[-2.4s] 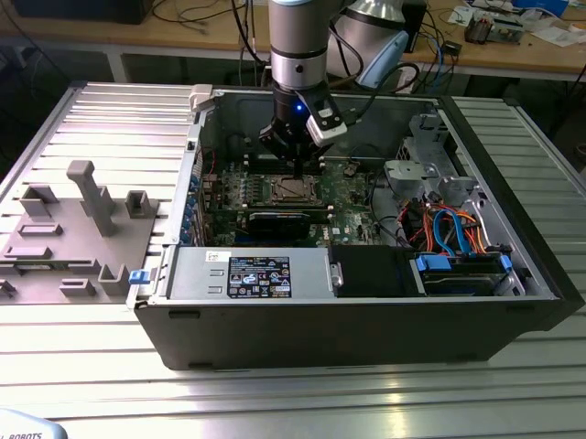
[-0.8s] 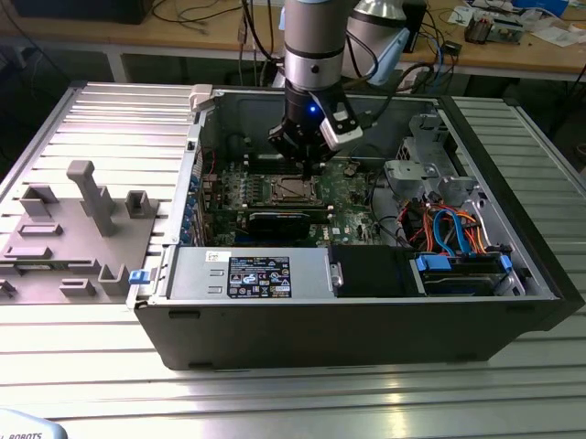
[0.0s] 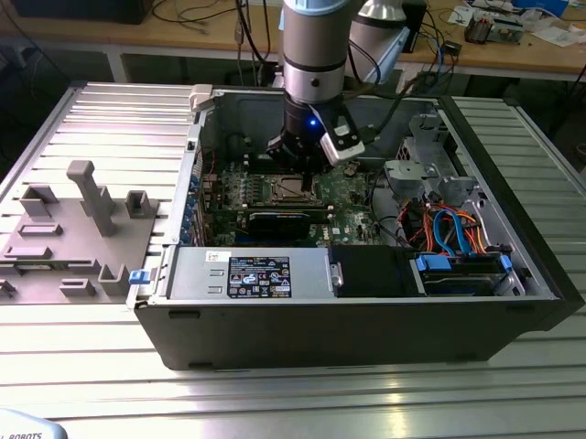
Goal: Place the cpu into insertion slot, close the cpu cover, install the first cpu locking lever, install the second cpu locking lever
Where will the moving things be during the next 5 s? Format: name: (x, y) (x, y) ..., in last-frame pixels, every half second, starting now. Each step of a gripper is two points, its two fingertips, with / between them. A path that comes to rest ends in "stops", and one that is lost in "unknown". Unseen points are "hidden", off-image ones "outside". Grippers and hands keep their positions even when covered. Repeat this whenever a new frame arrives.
gripper: (307, 188)/(307, 188) (299, 190)/(298, 190) (287, 191)/(287, 191) (282, 193)/(281, 193) (279, 197)/(279, 197) (276, 200)/(275, 200) (275, 202)/(274, 202) (273, 203)/(273, 203) stops

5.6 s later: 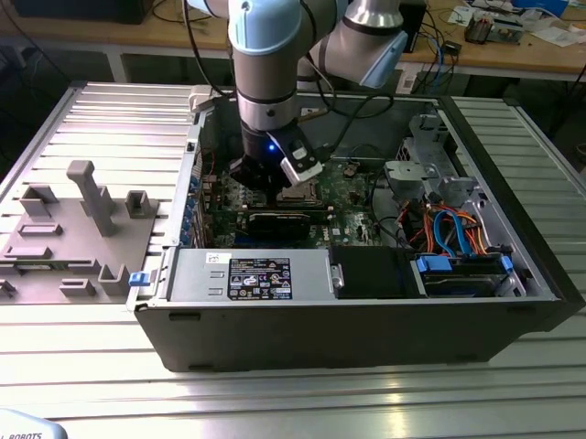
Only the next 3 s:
gripper: (273, 201)/(272, 201) (278, 196)/(278, 196) (287, 193)/(287, 193) (296, 191)/(295, 191) (297, 187)/(297, 187) (298, 179)/(298, 180) (298, 178)/(298, 179)

